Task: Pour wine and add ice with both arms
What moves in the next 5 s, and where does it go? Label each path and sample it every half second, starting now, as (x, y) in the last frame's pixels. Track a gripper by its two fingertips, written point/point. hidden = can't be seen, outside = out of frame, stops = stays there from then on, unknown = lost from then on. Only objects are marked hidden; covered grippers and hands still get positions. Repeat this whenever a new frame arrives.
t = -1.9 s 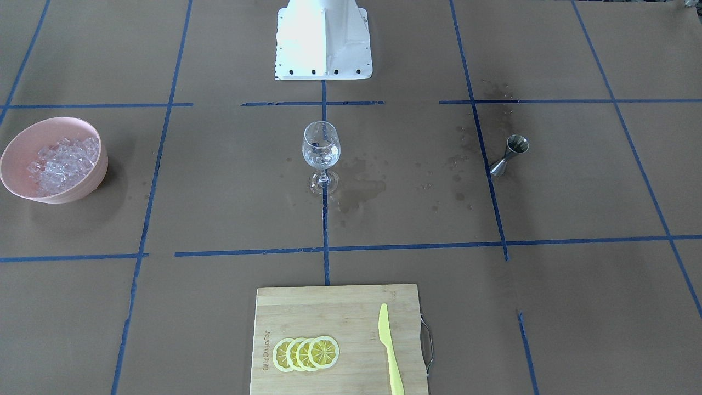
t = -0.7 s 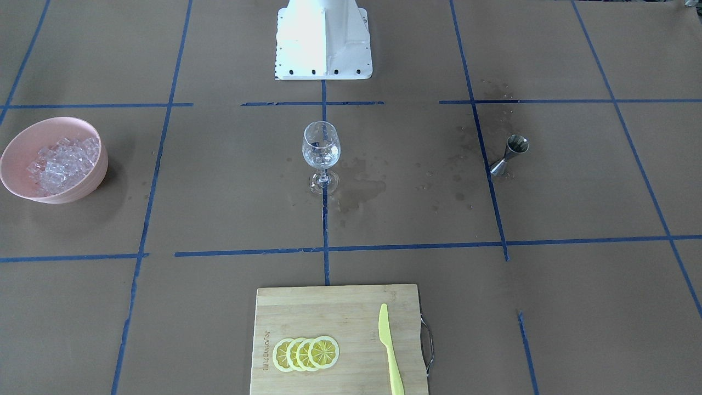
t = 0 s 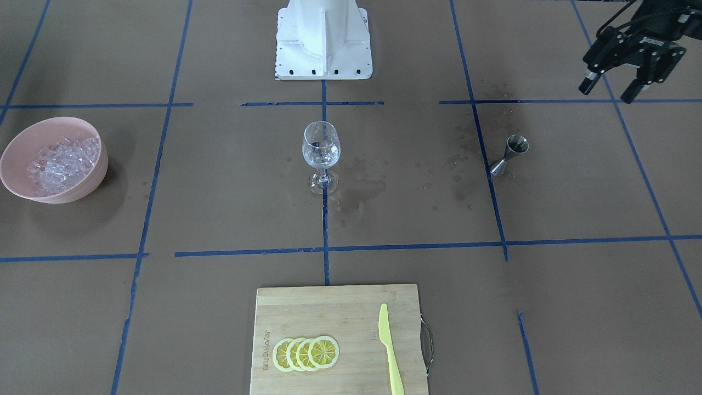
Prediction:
robot's left gripper: (623, 101)/(584, 93) (572, 107)/(535, 103) (533, 105)/(499, 104) (519, 103)/(485, 104) (521, 116)/(488, 120) (514, 133)/(481, 137) (515, 140)/(481, 144) (517, 153)/(484, 158) (520, 163)/(490, 170) (522, 165)/(494, 172) (523, 167)/(497, 173)

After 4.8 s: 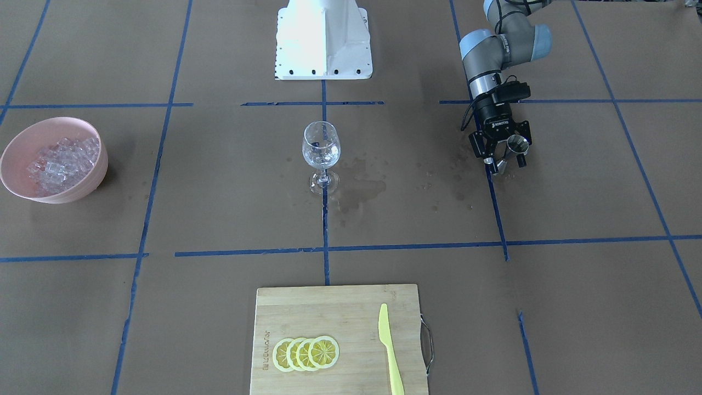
steel jigger: (509, 156) (509, 156) (509, 155) (514, 144) (518, 134) (516, 123) (507, 114) (490, 115) (469, 117) (445, 120) (421, 122)
robot's left gripper: (523, 166)/(496, 173) (522, 167)/(499, 173) (523, 168)/(502, 173) (515, 170)/(508, 172) (521, 154)/(513, 155) (528, 143)/(520, 144) (516, 136)/(506, 137) (503, 136)/(492, 136) (467, 148)/(456, 148) (445, 153)/(434, 152) (426, 149)/(415, 148)
robot's right gripper: outside outside outside outside outside (5, 119)/outside (20, 122)/outside (27, 129)/outside (40, 140)/outside (57, 153)/(11, 154) (63, 159)/(18, 160)

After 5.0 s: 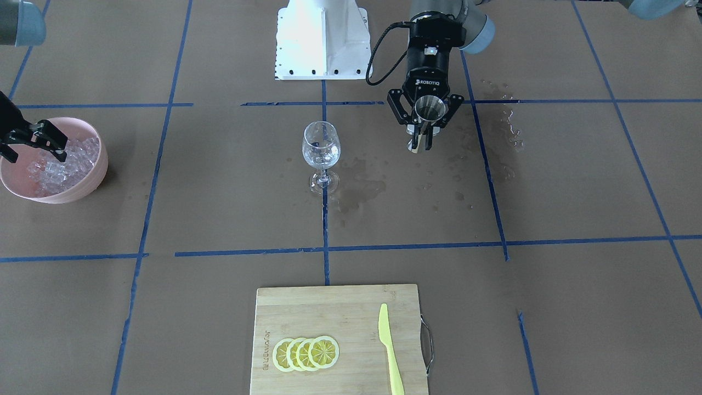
steel jigger: (423, 123) (392, 115) (363, 110) (356, 112) (354, 114) (354, 118) (356, 122) stops
robot's left gripper: (429, 150)/(418, 149) (389, 137)/(379, 136) (366, 135)/(356, 134) (358, 134)/(349, 134) (355, 136)/(348, 137) (359, 140)/(352, 142) (360, 145)/(355, 147) (360, 147)/(356, 149) stops

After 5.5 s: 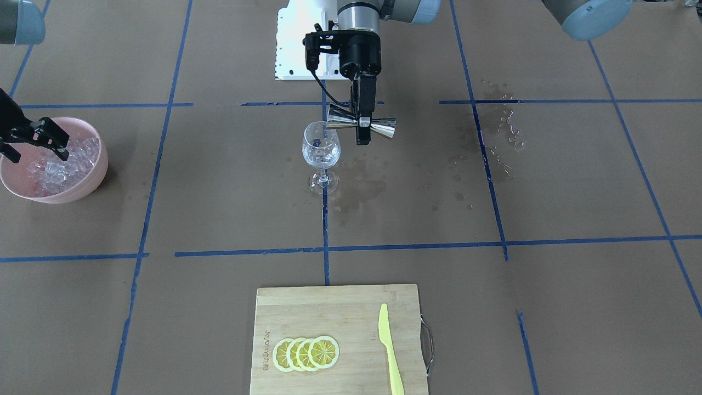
steel jigger: (362, 123) (377, 121) (391, 119) (407, 119) (423, 119) (439, 120) (454, 122) (469, 123) (488, 124) (506, 125) (516, 131)
clear ice cube: (54, 163) (54, 163) (54, 163) (54, 163) (54, 163) (54, 163) (54, 163) (53, 162) (41, 151) (30, 140) (30, 133)
robot's left gripper: (365, 143)/(363, 145) (377, 138)/(374, 141) (396, 138)/(393, 141) (411, 141)/(408, 143) (429, 138)/(426, 141) (446, 142)/(442, 145) (467, 144)/(463, 147) (474, 142)/(469, 145) (497, 140)/(490, 142) (521, 143)/(512, 145) (525, 157)/(515, 158)
robot's right gripper: (65, 158)/(20, 160) (65, 160)/(20, 162) (67, 163)/(23, 164) (71, 164)/(27, 165) (73, 166)/(32, 168) (71, 167)/(38, 168) (64, 169)/(50, 169) (63, 162)/(49, 163) (51, 150)/(36, 151) (40, 140)/(25, 142) (26, 132)/(10, 135)

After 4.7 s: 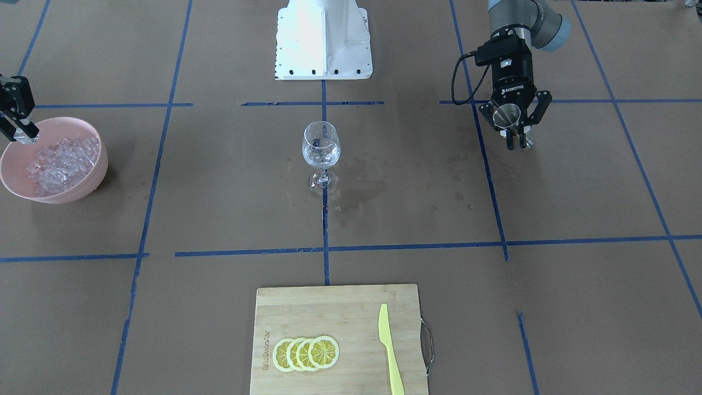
steel jigger: (513, 125) (517, 134) (520, 144) (521, 151) (519, 156) (516, 161) stops
clear ice cube: (25, 136) (33, 131) (40, 125) (62, 120) (98, 116) (134, 111) (159, 109) (180, 109) (204, 108) (229, 107) (254, 107)
robot's left gripper: (522, 147)/(512, 149) (526, 162)/(516, 163) (526, 167)/(517, 168) (522, 172)/(514, 173) (521, 176)/(513, 177) (517, 180)/(509, 180) (518, 180)/(510, 180) (521, 179)/(509, 180) (523, 178)/(506, 179) (528, 172)/(492, 173) (535, 160)/(499, 160)
robot's right gripper: (35, 136)/(19, 139) (27, 130)/(12, 133) (44, 124)/(32, 128) (63, 120)/(51, 125) (111, 114)/(100, 121) (145, 108)/(134, 115) (164, 105)/(152, 112) (188, 106)/(176, 113) (211, 106)/(200, 113) (234, 108)/(222, 116) (261, 106)/(249, 113)

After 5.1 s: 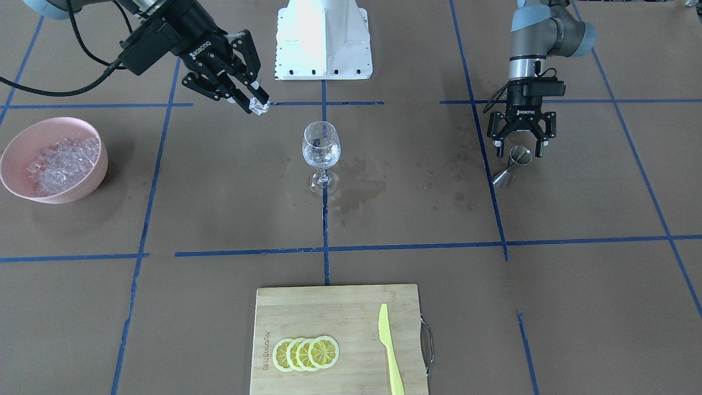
clear ice cube: (259, 106) (281, 107) (304, 108) (315, 115) (322, 125) (320, 147) stops
robot's left gripper: (537, 157)/(501, 157) (539, 137)/(504, 135) (523, 112)/(488, 107) (517, 95)/(481, 89) (516, 89)/(480, 82) (518, 84)/(481, 77) (536, 77)/(496, 70) (571, 81)/(524, 73) (610, 96)/(554, 88) (663, 134)/(601, 122) outside/(690, 152)
robot's right gripper: (268, 104)/(256, 111) (297, 99)/(284, 106) (315, 105)/(302, 112) (331, 116)/(319, 122) (332, 123)/(319, 128) (331, 124)/(313, 130) (336, 115)/(295, 131) (309, 120)/(265, 134) (249, 149)/(200, 159) (160, 189)/(105, 201) (55, 203)/outside

